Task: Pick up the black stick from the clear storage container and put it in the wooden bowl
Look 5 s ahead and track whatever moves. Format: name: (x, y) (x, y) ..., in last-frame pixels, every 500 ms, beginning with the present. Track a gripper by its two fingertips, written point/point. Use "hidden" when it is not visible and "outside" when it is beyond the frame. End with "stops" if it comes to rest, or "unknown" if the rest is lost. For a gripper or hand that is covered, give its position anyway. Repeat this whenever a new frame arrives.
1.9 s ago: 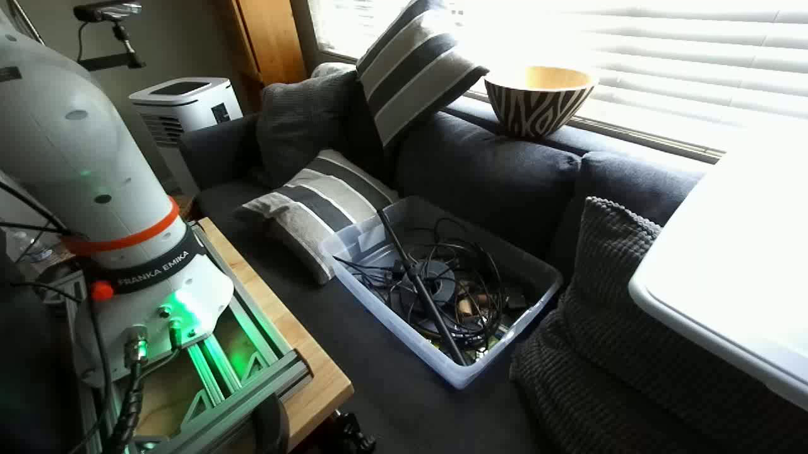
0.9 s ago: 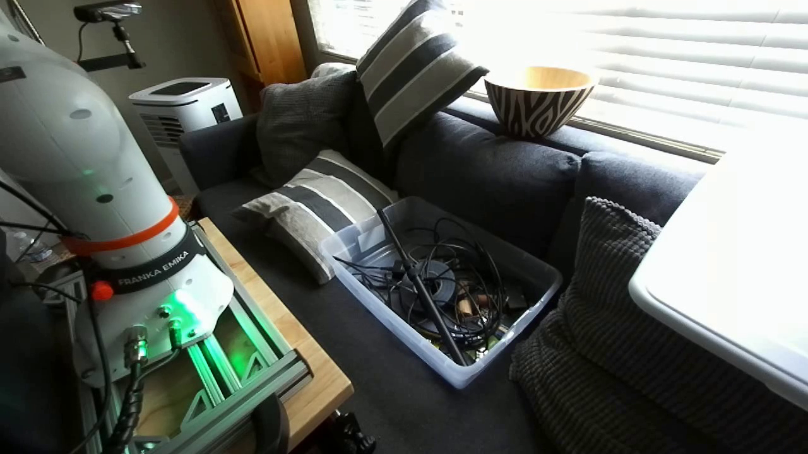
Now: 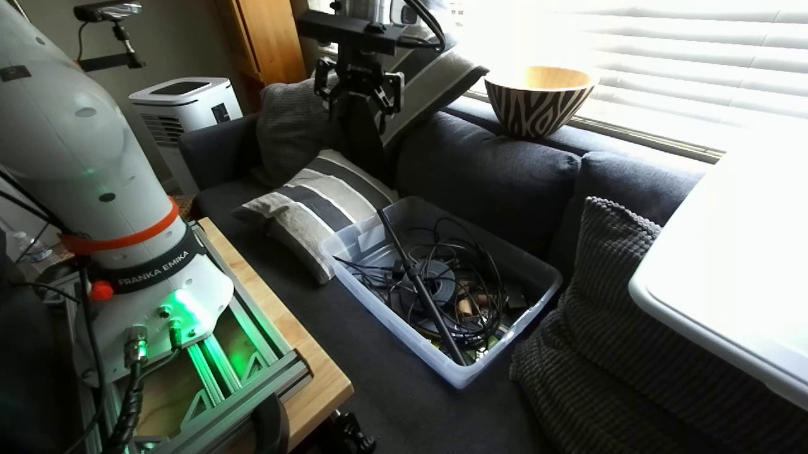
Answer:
gripper: (381, 133)/(335, 124) (400, 169)/(355, 171) (401, 165)/(356, 168) (401, 165)/(356, 168) (394, 178)/(355, 183) (386, 177)/(350, 181) (389, 210)/(357, 213) (393, 219)/(362, 222) (392, 217)/(361, 221) (391, 212)/(362, 218) (393, 220)/(368, 228)

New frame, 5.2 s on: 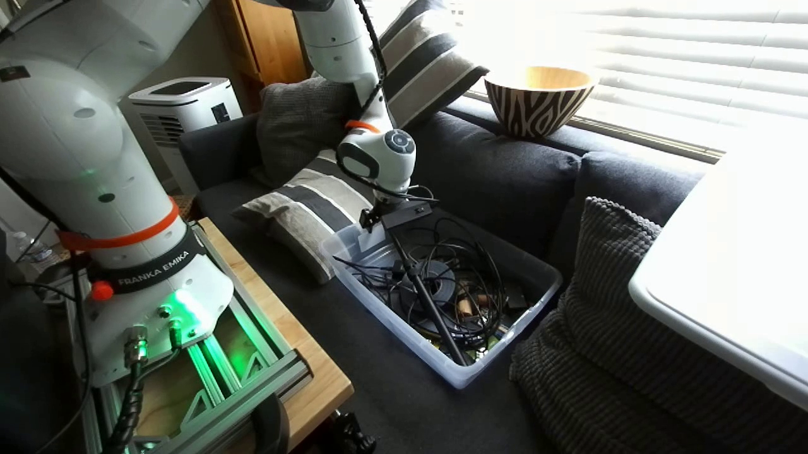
black stick: (420, 286) (421, 286) (424, 289) (422, 281) (417, 272) (412, 264) (408, 262) (406, 269) (404, 279) (404, 284) (404, 288)
gripper: (395, 221)/(370, 230) (390, 228)/(378, 233) (388, 230)/(382, 232) (389, 218)/(383, 220) (388, 202)/(380, 204) (385, 191)/(377, 193) (383, 189)/(375, 191) (376, 202)/(369, 204) (373, 218)/(366, 220) (372, 230)/(365, 231) (381, 235)/(362, 240)

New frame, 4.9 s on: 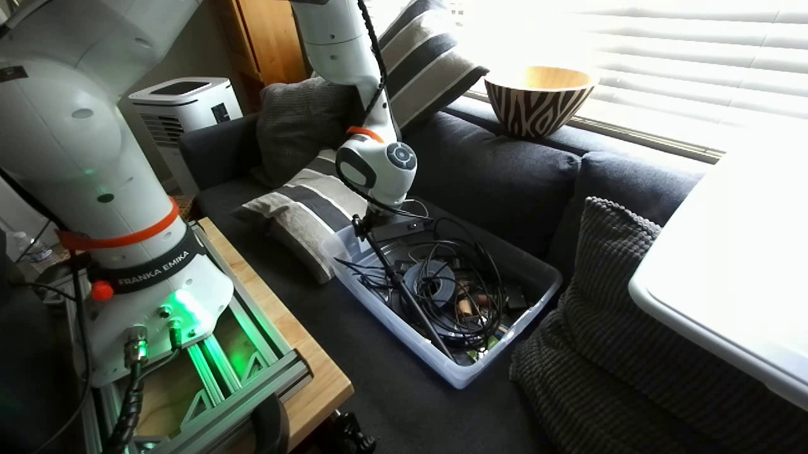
black stick: (404, 288) (404, 288) (404, 288) (404, 287) (403, 285) (404, 273) (407, 260) (404, 238) (427, 194) (444, 157) (455, 130)
gripper: (379, 234)/(362, 238) (390, 242)/(363, 251) (388, 252)/(369, 258) (384, 258)/(378, 261) (380, 253)/(374, 256) (381, 232)/(374, 235) (384, 219)/(377, 222) (378, 192)/(370, 193) (399, 140)/(392, 142) (404, 137)/(397, 139) (413, 118)/(406, 121)

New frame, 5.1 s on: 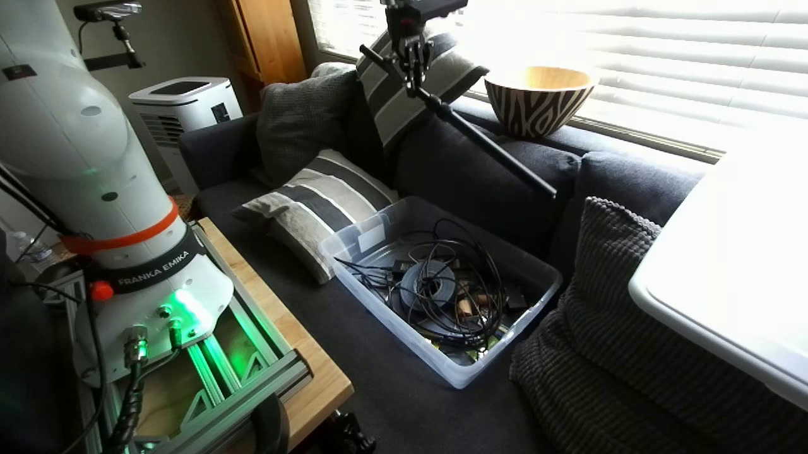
black stick: (458, 122) (456, 50) (457, 32) (462, 36) (468, 45) (473, 55) (473, 59) (473, 62) (472, 67) stops
gripper: (419, 94)/(413, 98) (417, 35)/(414, 40) (423, 24)/(422, 29) (431, 35)/(432, 39) (443, 40)/(444, 45) (447, 50)/(448, 55) (448, 53)/(449, 58) (453, 57)/(453, 62) (452, 61)/(452, 65) (451, 56)/(452, 69) (461, 21)/(460, 43)

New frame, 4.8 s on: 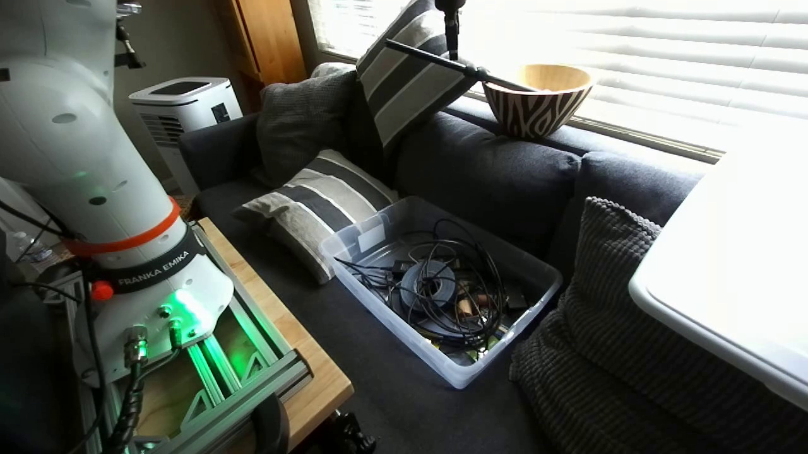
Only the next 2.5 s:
gripper: (454, 39)/(455, 59) outside/(470, 11) outside outside outside outside

